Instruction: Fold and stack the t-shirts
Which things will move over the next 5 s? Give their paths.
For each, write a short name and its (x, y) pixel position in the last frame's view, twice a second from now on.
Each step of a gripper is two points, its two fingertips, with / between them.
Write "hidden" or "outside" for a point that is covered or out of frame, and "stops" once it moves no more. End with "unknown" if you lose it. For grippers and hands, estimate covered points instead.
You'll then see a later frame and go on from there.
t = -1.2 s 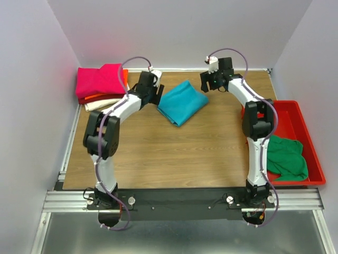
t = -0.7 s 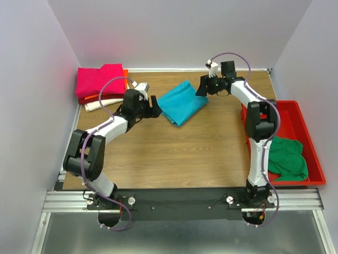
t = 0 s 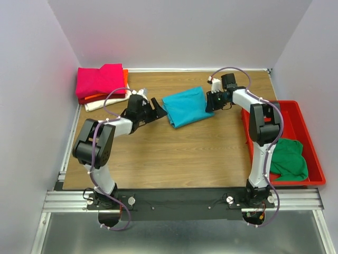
folded teal t-shirt: (187, 107) (189, 109) (190, 109) (191, 111) (185, 112) (167, 107) (154, 102) (141, 91) (128, 76) (118, 66) (110, 73)
robot's left gripper: (158, 116)/(167, 113) (163, 112)/(173, 108) (167, 110)/(175, 105) (176, 112)/(177, 111) (170, 107)/(170, 107) (153, 104)/(153, 104) (143, 94)/(143, 94) (133, 80)/(133, 80) (121, 65)/(121, 65) (110, 55)/(110, 55) (95, 61)/(95, 61)
robot's right gripper: (206, 111)/(209, 110) (206, 113)/(209, 112) (206, 113)/(209, 112) (206, 114)/(209, 113) (205, 115)/(213, 112) (209, 105)/(221, 97) (213, 113)/(223, 106) stops

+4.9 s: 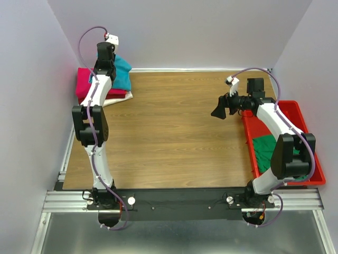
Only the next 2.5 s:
robot's left gripper: (101, 61)/(101, 61) (71, 68)/(87, 65) (99, 42)/(102, 42) (119, 80)/(120, 80) (112, 70)/(116, 68) (90, 66)/(108, 67)
robot's right gripper: (212, 114)/(221, 106) (213, 113)/(222, 106) (214, 113)/(224, 106) (214, 114)/(224, 106) (215, 114)/(225, 106) (244, 91)/(264, 88)

